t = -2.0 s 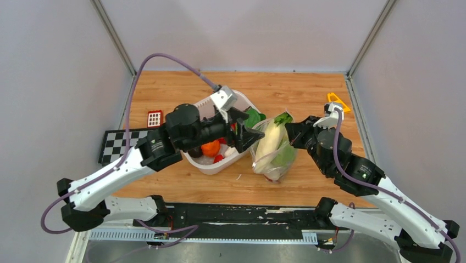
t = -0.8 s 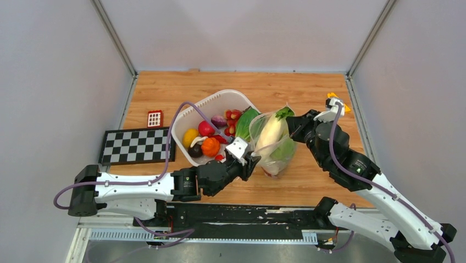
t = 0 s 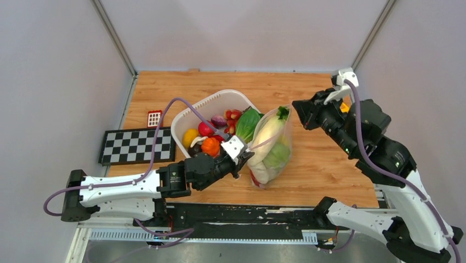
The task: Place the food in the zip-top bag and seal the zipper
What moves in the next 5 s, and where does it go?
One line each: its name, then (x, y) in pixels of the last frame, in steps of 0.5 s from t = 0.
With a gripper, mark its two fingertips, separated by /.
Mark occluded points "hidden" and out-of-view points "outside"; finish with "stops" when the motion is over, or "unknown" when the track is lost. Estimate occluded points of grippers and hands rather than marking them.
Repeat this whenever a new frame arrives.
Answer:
clear zip-top bag with vegetables: (270, 147) (264, 153) (262, 156) (261, 159) (256, 161) (252, 163) stops
white radish with green top: (268, 136) (264, 141) (263, 143) (263, 144) (261, 146) (260, 147) (259, 147) stops
round green cabbage: (277, 155) (270, 161) (269, 163) (268, 165) (262, 168) (258, 170) stops
robot's right gripper: (292, 102)/(294, 101) (280, 117)/(281, 116) (282, 122)/(283, 122) (280, 128)/(283, 127) (282, 123)/(290, 119) (279, 127)/(289, 123) (280, 129)/(286, 127) (278, 129)/(279, 128) (272, 133)/(276, 131) (279, 123)/(289, 119) (276, 128)/(285, 124)

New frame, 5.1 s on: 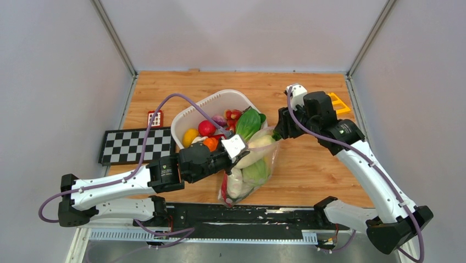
clear zip-top bag with vegetables: (250, 164) (249, 165) (247, 170) (247, 169) (247, 169) (247, 171) (249, 175) (251, 176) (254, 175) stops
white radish with green top: (257, 149) (257, 149) (255, 153) (255, 152) (256, 152) (257, 155) (261, 160) (263, 161) (267, 162) stops
round green cabbage: (255, 171) (255, 172) (254, 173) (254, 173) (254, 173) (255, 176) (256, 181) stops
robot's left gripper: (249, 150)/(249, 150) (249, 151)/(249, 151) (251, 151)/(251, 151) (251, 152)/(251, 152) (252, 152)/(252, 152) (253, 157)/(253, 157) (253, 162)/(253, 162) (253, 163)/(253, 163) (251, 161)/(251, 161) (241, 151)/(248, 164) (248, 148)/(250, 151)
robot's right gripper: (276, 129)/(284, 125) (276, 132)/(276, 131) (273, 136)/(273, 136) (274, 133)/(281, 130) (279, 125)/(288, 120) (269, 149)/(273, 129) (264, 165)/(259, 140) (258, 165)/(256, 148) (256, 157)/(256, 155) (256, 150)/(256, 149) (256, 150)/(256, 149)

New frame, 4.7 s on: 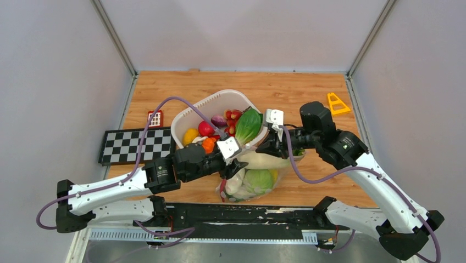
white radish with green top: (268, 159) (268, 160) (271, 161) (272, 162) (272, 162) (271, 162) (264, 162) (255, 162) stops
round green cabbage: (258, 180) (258, 180) (259, 180) (260, 180) (261, 180) (260, 180) (252, 180) (245, 181) stops
robot's left gripper: (242, 151)/(248, 163) (249, 149)/(250, 151) (254, 155)/(254, 155) (255, 156)/(255, 156) (255, 156)/(255, 156) (255, 155)/(255, 155) (244, 152)/(244, 152) (228, 149)/(228, 149) (218, 144)/(223, 150) (244, 126)/(254, 149) (251, 148)/(254, 162)
robot's right gripper: (256, 150)/(256, 149) (257, 150)/(257, 149) (257, 152)/(258, 148) (253, 156)/(253, 143) (251, 155)/(251, 149) (251, 153)/(251, 150) (255, 151)/(255, 149) (261, 153)/(261, 150) stops

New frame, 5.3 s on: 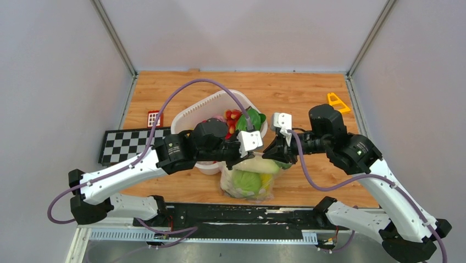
clear zip-top bag with vegetables: (250, 175) (250, 172) (250, 173) (247, 172) (247, 173) (243, 176) (245, 175) (246, 176) (244, 179) (242, 182) (240, 185)
white radish with green top: (258, 164) (257, 161) (255, 162) (252, 161) (251, 161) (246, 165) (249, 164) (250, 164) (248, 167) (246, 171) (245, 173)
robot's left gripper: (253, 155)/(254, 155) (252, 155)/(252, 155) (252, 155)/(252, 155) (252, 155)/(252, 155) (253, 157)/(253, 157) (254, 160)/(254, 160) (254, 158)/(254, 158) (254, 158)/(254, 158) (254, 158)/(254, 158) (258, 163)/(258, 163) (258, 164)/(258, 164)
robot's right gripper: (263, 155)/(263, 153) (282, 165)/(285, 146) (274, 165)/(276, 154) (272, 167)/(274, 155) (272, 160)/(278, 142) (265, 160)/(270, 144) (276, 167)/(280, 147) (273, 169)/(277, 151) (274, 169)/(277, 154) (264, 163)/(269, 146) (258, 173)/(259, 157)

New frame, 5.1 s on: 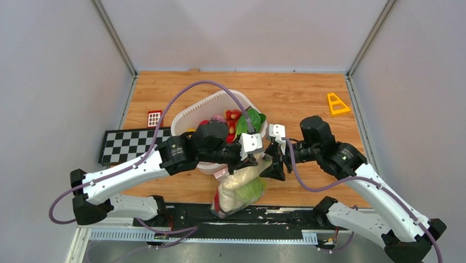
clear zip-top bag with vegetables: (240, 185) (250, 178) (253, 175) (252, 173) (254, 172) (253, 172) (251, 173) (250, 173) (249, 174) (253, 175) (253, 171)
white radish with green top: (245, 174) (255, 167) (256, 164) (254, 163) (256, 162) (255, 163) (254, 164) (253, 165) (251, 166) (254, 167) (254, 162)
round green cabbage: (249, 190) (253, 185) (254, 183) (256, 181) stops
robot's right gripper: (259, 175)/(260, 159) (270, 174)/(271, 158) (281, 174)/(283, 158) (274, 169)/(279, 152) (281, 170)/(285, 151) (279, 168)/(284, 149) (279, 162)/(284, 143) (273, 165)/(278, 148) (266, 157)/(274, 137) (265, 162)/(270, 144) (282, 156)/(287, 144)

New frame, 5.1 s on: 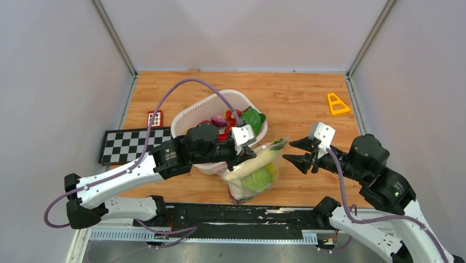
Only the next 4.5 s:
clear zip-top bag with vegetables: (253, 171) (252, 171) (252, 171) (251, 171) (250, 171) (250, 173) (250, 174) (250, 175) (250, 178) (247, 183)
white radish with green top: (254, 161) (254, 162) (253, 163) (253, 163) (252, 164) (253, 164) (253, 165) (253, 167) (253, 169) (250, 172)
round green cabbage: (256, 179) (256, 179) (256, 179) (257, 180) (257, 180) (256, 181) (256, 182) (255, 184) (253, 186) (250, 190)
robot's right gripper: (282, 154)/(288, 143) (273, 141)/(278, 134) (276, 144)/(280, 138) (275, 144)/(276, 143) (271, 147)/(272, 146) (280, 153)/(287, 140) (275, 162)/(278, 148) (272, 160)/(276, 143) (269, 167)/(271, 154) (267, 173)/(267, 162)

